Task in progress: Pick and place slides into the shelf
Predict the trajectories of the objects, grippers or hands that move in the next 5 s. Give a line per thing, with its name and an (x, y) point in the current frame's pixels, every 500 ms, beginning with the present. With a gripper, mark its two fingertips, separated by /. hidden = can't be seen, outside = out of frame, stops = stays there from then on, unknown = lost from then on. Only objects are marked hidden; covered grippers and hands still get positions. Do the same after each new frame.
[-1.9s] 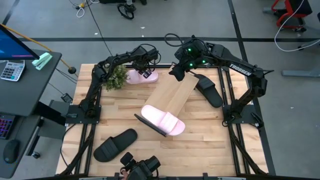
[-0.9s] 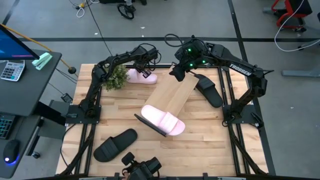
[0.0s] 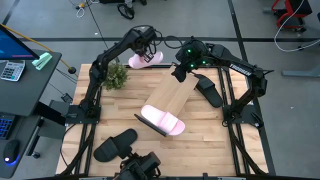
pink slide sandal: (146, 60) (150, 69) (154, 78) (157, 87) (159, 93) (160, 95) (162, 99) (162, 101) (161, 100) (159, 98) (159, 96)
robot's left gripper: (141, 52)/(141, 52) (143, 55)/(144, 56) (150, 66)/(151, 66) (153, 77)/(153, 78) (154, 83)/(155, 84) (155, 85)/(156, 86) (158, 89)/(159, 89) (161, 91)/(161, 91) (160, 90)/(161, 90) (156, 87)/(157, 87) (155, 84)/(155, 84)
robot's right gripper: (172, 74)/(175, 70) (176, 72)/(179, 67) (187, 69)/(190, 64) stops

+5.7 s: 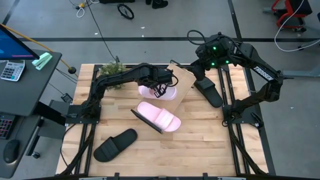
pink slide sandal: (158, 91) (156, 93) (154, 94) (155, 95) (155, 95) (155, 96) (156, 97) stops
robot's left gripper: (154, 81)/(154, 81) (154, 80)/(154, 81) (150, 85)/(150, 86) (151, 84)/(152, 85) (152, 84)/(152, 85) (153, 86)/(154, 86) (155, 86)/(155, 87) (157, 86)/(157, 87) (158, 88)/(159, 89) (158, 88)/(161, 91) (158, 86)/(163, 91)

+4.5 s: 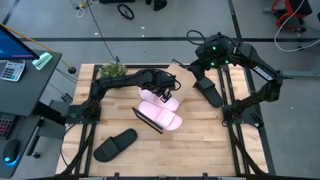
robot's left gripper: (158, 88)/(161, 91) (158, 86)/(163, 91) (165, 87)/(171, 92) (164, 100)/(170, 104) (150, 116)/(156, 119) (140, 137)/(147, 139) (136, 150)/(142, 151) (142, 172)/(144, 174) (133, 173)/(133, 174) (138, 158)/(138, 158) (140, 136)/(141, 137)
robot's right gripper: (187, 69)/(190, 65) (187, 69)/(190, 65) (194, 69)/(198, 64) (203, 78)/(206, 75) (209, 83)/(212, 81) (209, 84)/(212, 83) (209, 85)/(212, 84) (208, 89)/(211, 88) (207, 92)/(210, 91) (208, 89)/(211, 88) (212, 85)/(217, 84)

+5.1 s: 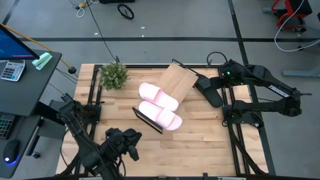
black slide sandal: (207, 90) (207, 90) (207, 90) (207, 90) (207, 90) (207, 90) (211, 86) (215, 82) (218, 73) (216, 59) (206, 53)
robot's left gripper: (140, 134)/(141, 135) (142, 127)/(143, 128) (142, 123)/(144, 124) (142, 119)/(146, 120) stops
robot's right gripper: (212, 83)/(217, 83) (210, 77)/(215, 77) (206, 81)/(211, 82) (208, 81)/(212, 84) (208, 84)/(211, 88) (208, 83)/(211, 87) (205, 81)/(207, 85) (210, 78)/(211, 78) (215, 65)/(216, 65) (215, 49)/(216, 50) (206, 47)/(206, 48)

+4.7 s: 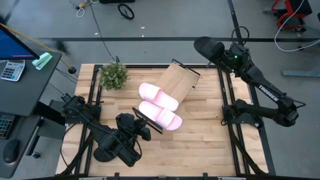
black slide sandal: (214, 54) (201, 53) (188, 61) (178, 68) (177, 72) (177, 71) (176, 69) (175, 67) stops
robot's right gripper: (212, 47)/(212, 47) (201, 46)/(201, 46) (182, 55)/(182, 55) (176, 60)/(176, 60) (174, 64)/(174, 64) (174, 63)/(174, 64) (174, 62)/(174, 62) (173, 60)/(173, 60) (172, 56)/(172, 56) (171, 59)/(171, 59) (171, 61)/(171, 61)

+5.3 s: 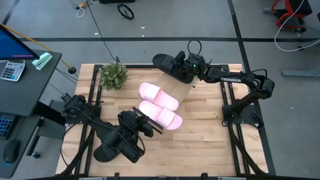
robot's left gripper: (145, 116)/(149, 117) (145, 116)/(149, 117) (145, 116)/(149, 117) (145, 116)/(149, 117) (145, 118)/(149, 119) (145, 118)/(149, 119) (145, 118)/(149, 119) (145, 118)/(149, 119) (145, 118)/(149, 119) (143, 127)/(147, 128) (150, 146)/(152, 148)
robot's right gripper: (170, 61)/(170, 61) (171, 61)/(171, 62) (170, 61)/(172, 64) (172, 60)/(174, 62) (172, 63)/(174, 65) (172, 63)/(174, 65) (173, 63)/(175, 65) (173, 64)/(175, 65) (176, 65)/(178, 67) (183, 66)/(187, 68) (183, 88)/(186, 88)

